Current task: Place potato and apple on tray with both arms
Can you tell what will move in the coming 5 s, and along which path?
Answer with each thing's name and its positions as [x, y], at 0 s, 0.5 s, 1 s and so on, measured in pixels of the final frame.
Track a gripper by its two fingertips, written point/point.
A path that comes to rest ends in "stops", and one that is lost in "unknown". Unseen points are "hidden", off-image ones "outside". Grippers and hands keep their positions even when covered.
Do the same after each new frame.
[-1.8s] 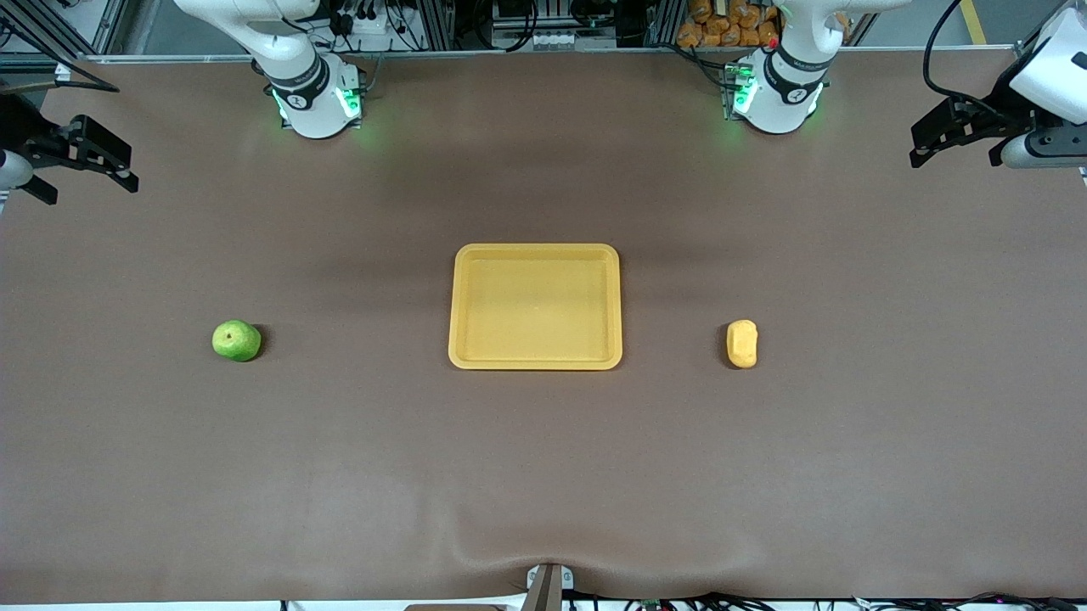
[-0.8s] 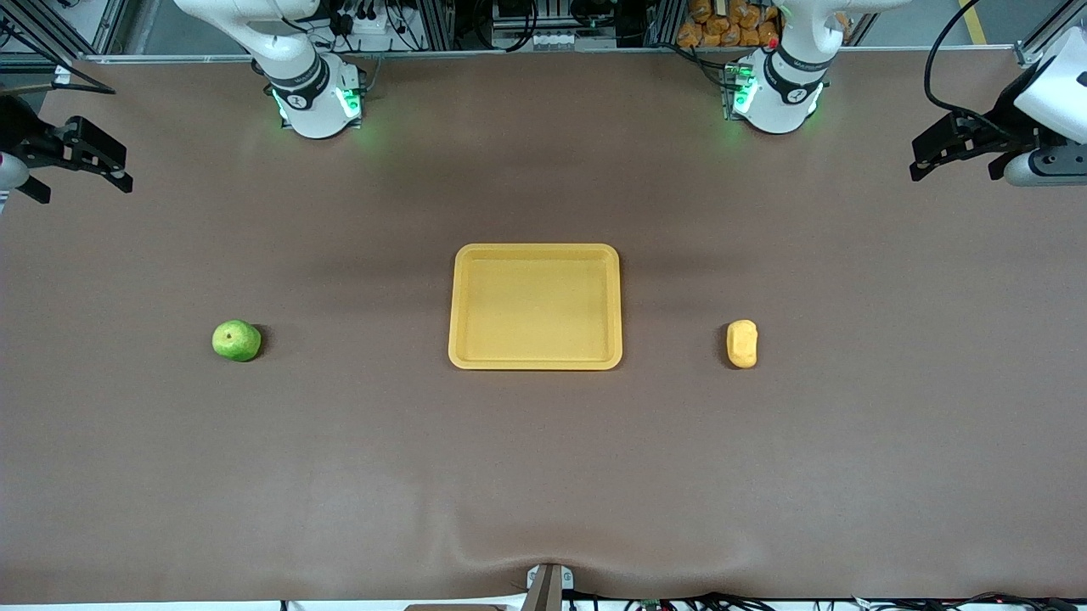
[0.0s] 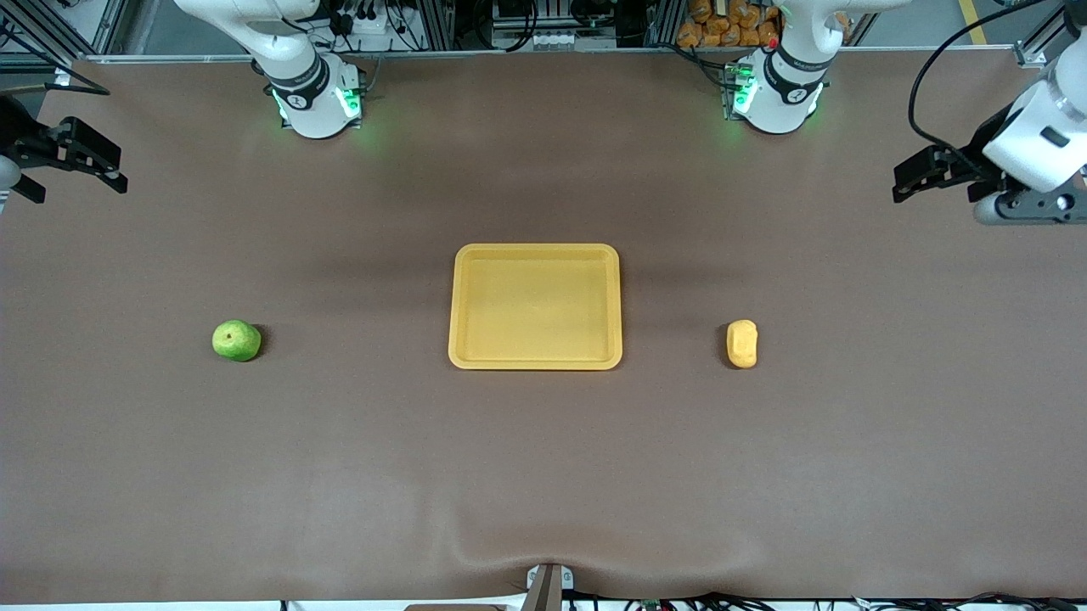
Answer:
robot's left gripper: [902, 209]/[972, 208] [870, 256]/[934, 256] [828, 287]/[885, 289] [783, 318]/[835, 323] [754, 340]/[803, 345] [727, 347]/[772, 349] [723, 345]/[767, 348] [723, 344]/[764, 347] [729, 345]/[759, 348] [732, 348]/[754, 349] [722, 348]/[746, 351]
robot's right gripper: [48, 198]/[124, 188] [47, 205]/[122, 197] [63, 228]/[134, 219] [78, 254]/[146, 246] [91, 282]/[155, 275] [117, 308]/[176, 302] [142, 334]/[196, 329] [153, 342]/[204, 338] [165, 345]/[213, 343] [185, 346]/[231, 344] [197, 345]/[240, 344]

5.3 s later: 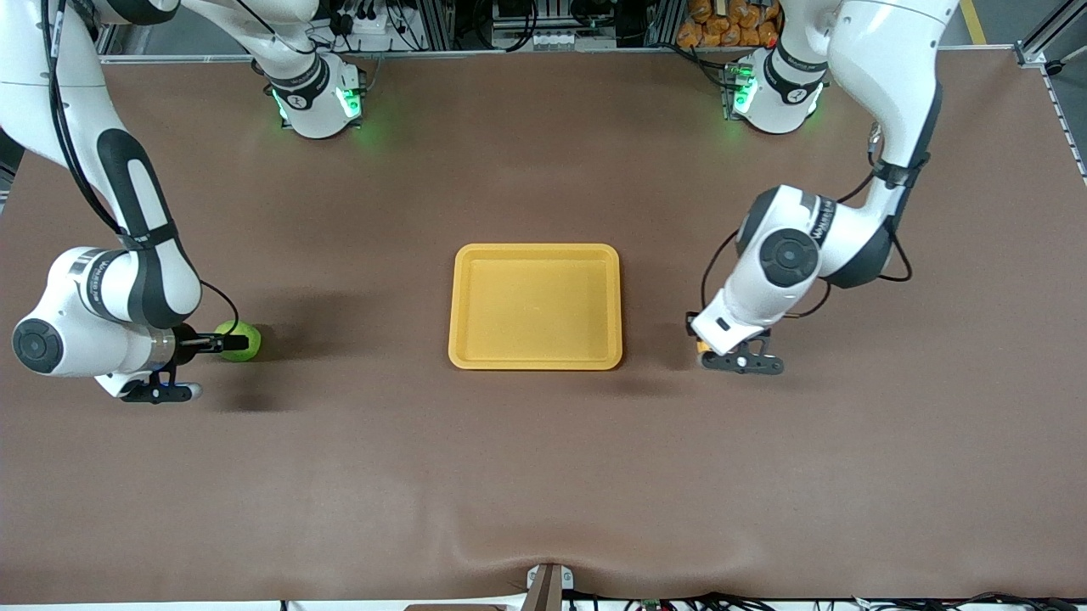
green apple: [236, 341] [236, 341] [236, 341] [235, 340] [222, 341] [224, 339] [233, 335] [267, 330] [302, 325] [354, 317] [409, 309]
yellow potato: [710, 338] hidden hidden [594, 292] stops
robot's left gripper: [700, 340]/[724, 342] [643, 324]/[667, 324] [597, 312]/[621, 310] [581, 298]/[604, 297] [580, 292]/[602, 291] [581, 290]/[604, 290] [581, 290]/[606, 290] [575, 291]/[620, 287] [631, 302]/[683, 294] [725, 302]/[785, 286] [821, 294]/[888, 280]
robot's right gripper: [201, 343]/[243, 342] [206, 342]/[248, 341] [217, 340]/[255, 340] [222, 338]/[257, 339] [207, 341]/[243, 341] [197, 341]/[234, 340] [214, 336]/[253, 338] [250, 329]/[290, 334] [288, 322]/[329, 328] [330, 312]/[371, 321] [388, 303]/[430, 315]

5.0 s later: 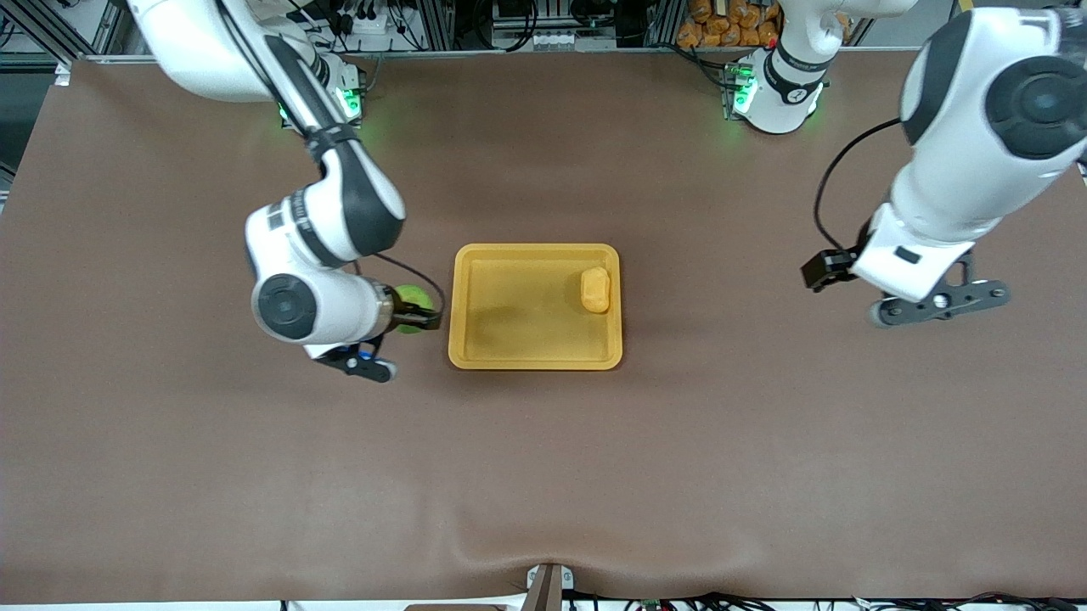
green apple: [409, 309] [469, 304] [480, 306] stops
robot's left gripper: [821, 294]/[888, 280] [902, 287]/[974, 276] [921, 271]/[995, 260] [927, 245]/[1002, 236] [919, 212]/[991, 205] [913, 197]/[984, 191] stops
robot's right gripper: [388, 303]/[430, 315] [449, 296]/[488, 309] [462, 299]/[498, 312] [465, 303]/[501, 316] [469, 300]/[506, 317] [467, 301]/[507, 319] [458, 305]/[500, 325] [404, 308]/[448, 334] [351, 309]/[399, 336] [261, 309]/[318, 327] [179, 291]/[243, 298]

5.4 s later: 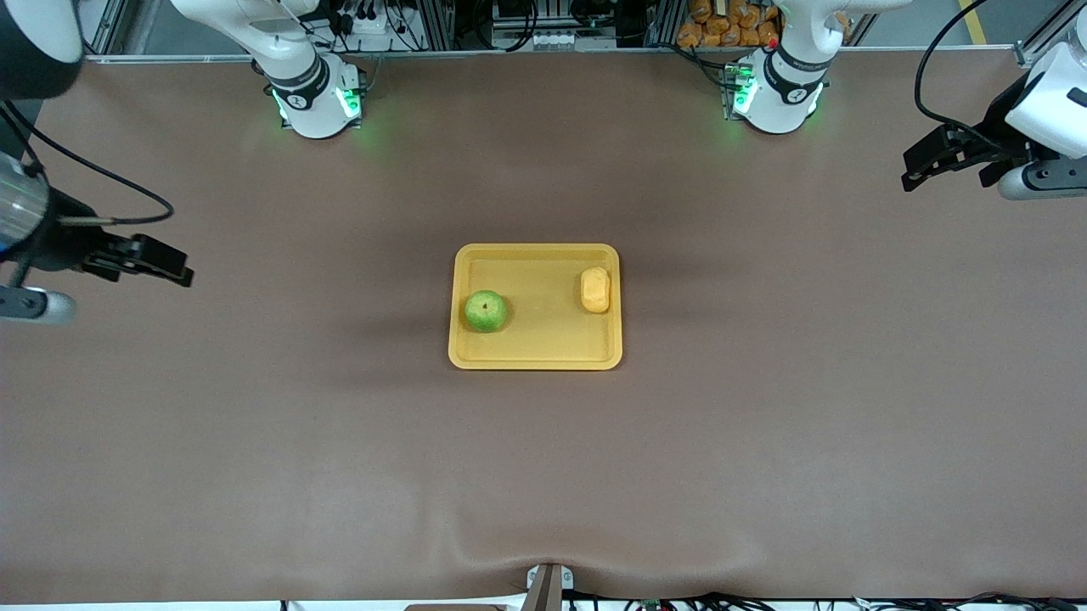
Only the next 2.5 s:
robot's right gripper: [122, 275]/[189, 279] [76, 244]/[144, 246] [72, 207]/[140, 208] [48, 208]/[116, 206] stops

